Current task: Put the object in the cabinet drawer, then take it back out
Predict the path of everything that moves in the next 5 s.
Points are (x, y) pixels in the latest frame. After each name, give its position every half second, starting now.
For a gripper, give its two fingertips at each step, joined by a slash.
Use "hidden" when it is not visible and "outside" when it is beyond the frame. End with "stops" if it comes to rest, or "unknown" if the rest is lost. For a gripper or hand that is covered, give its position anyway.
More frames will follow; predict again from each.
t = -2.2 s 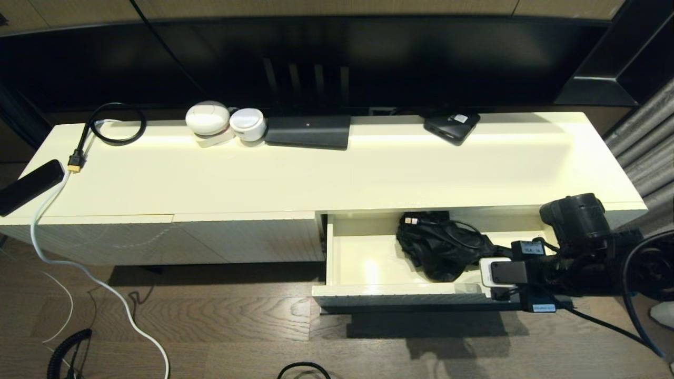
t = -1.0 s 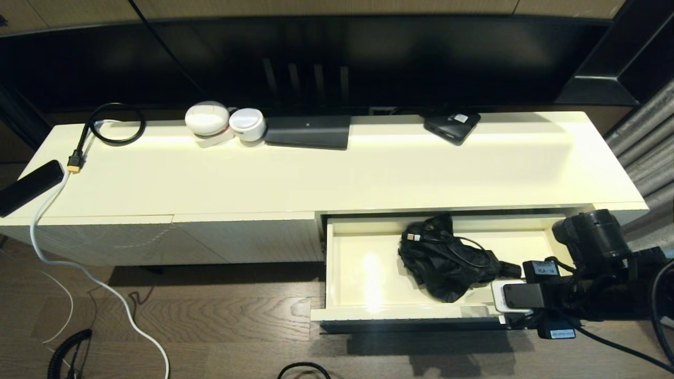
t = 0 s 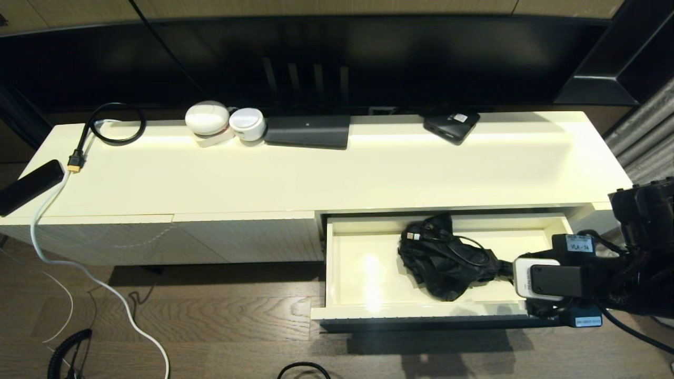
robot's right gripper: (522, 290)/(521, 264) (520, 308)/(512, 255) (510, 313)/(500, 254) (481, 304)/(478, 250) (474, 292)/(475, 242) (469, 289)/(472, 241) (466, 294)/(472, 246) (467, 297)/(472, 250) (463, 297)/(471, 252) (461, 286)/(467, 254) (466, 273)/(467, 271)

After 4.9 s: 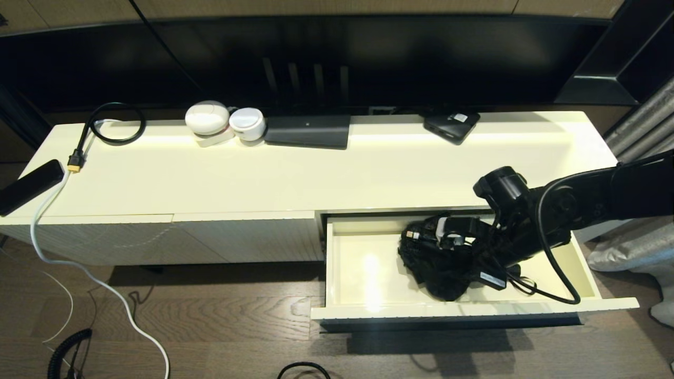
short black USB cable: (448, 249) (447, 249) (451, 248) (440, 223) (428, 198) (417, 174) (406, 180) (399, 180) stops
robot's right gripper: (465, 276)/(467, 267) (468, 274)/(469, 272) (479, 273)/(479, 271) (498, 271)/(498, 269) (483, 231)/(483, 229) (439, 201)/(440, 200) (418, 205)/(419, 204) (413, 200)/(414, 199) (409, 195)/(410, 194) (405, 196)/(411, 187) (403, 203)/(424, 175)

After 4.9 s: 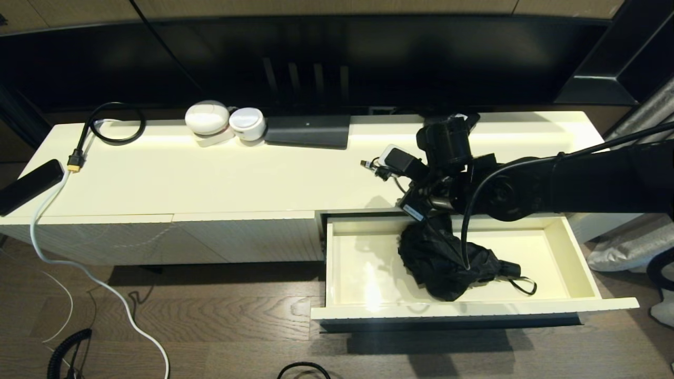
robot's right gripper: (399, 201)/(417, 177) (435, 245)/(458, 204) (493, 319)/(499, 257) (505, 326)/(498, 263) (479, 307)/(473, 253) (462, 291)/(459, 242) (464, 286)/(458, 238) (458, 286)/(453, 239) (454, 292)/(448, 245) (452, 296)/(447, 251) (451, 291)/(447, 260)

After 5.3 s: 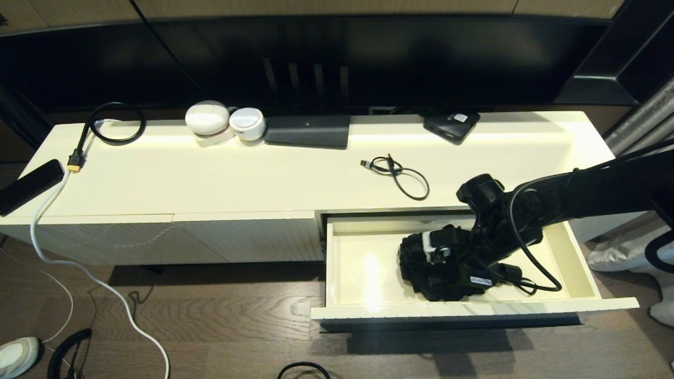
black folding umbrella: (451, 266) (452, 269) (470, 267) (496, 254) (507, 219) (497, 198) (486, 176) (480, 163) stops
robot's right gripper: (450, 285)/(448, 267) (455, 277)/(455, 276) (480, 268)/(480, 266) (519, 249)/(519, 248) (532, 198)/(532, 197) (534, 160)/(534, 158) (502, 144)/(502, 142) (492, 141)/(492, 140) (503, 165)/(505, 138) (529, 199)/(532, 150) (558, 328)/(554, 255)

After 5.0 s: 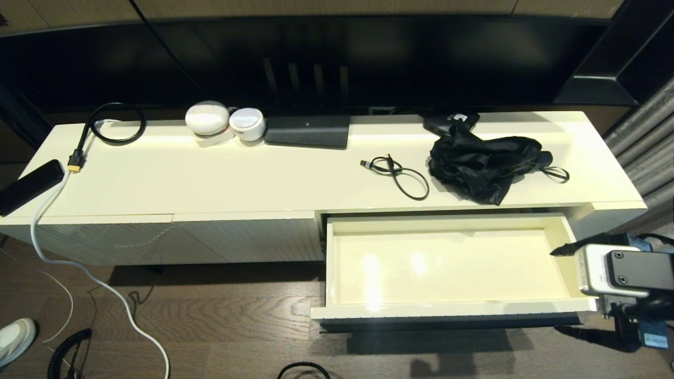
cream cabinet drawer with black handle: (461, 268) (461, 268) (461, 268) (461, 268) (461, 268) (461, 268) (460, 263) (460, 258) (458, 249) (456, 239) (454, 228)
robot's right gripper: (558, 328)/(554, 255) outside/(562, 333) outside outside (508, 363)/(508, 362) (492, 331)/(493, 330) (490, 318)/(491, 317) (489, 312)/(490, 311) (485, 299)/(486, 298) (482, 288)/(483, 287) (478, 272)/(479, 272)

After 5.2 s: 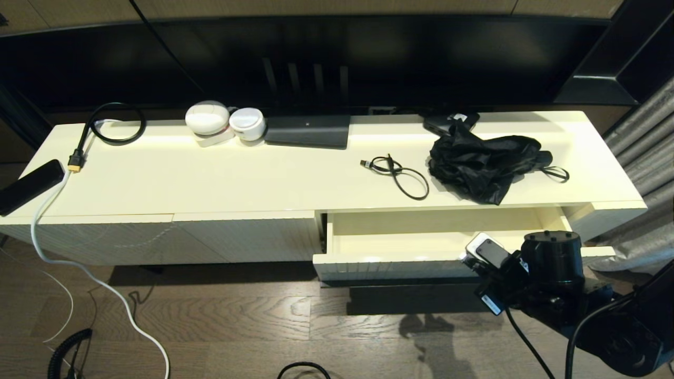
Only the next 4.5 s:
cream cabinet drawer with black handle: (453, 224) (451, 215) (449, 206) (448, 198) (446, 191) stops
robot's right gripper: (477, 268)/(478, 268) (473, 256)/(474, 255) (470, 243)/(471, 242) (467, 232)/(468, 231) (463, 222)/(464, 222) (464, 222)/(465, 221) (497, 236)/(498, 235) (619, 256)/(621, 256) outside outside

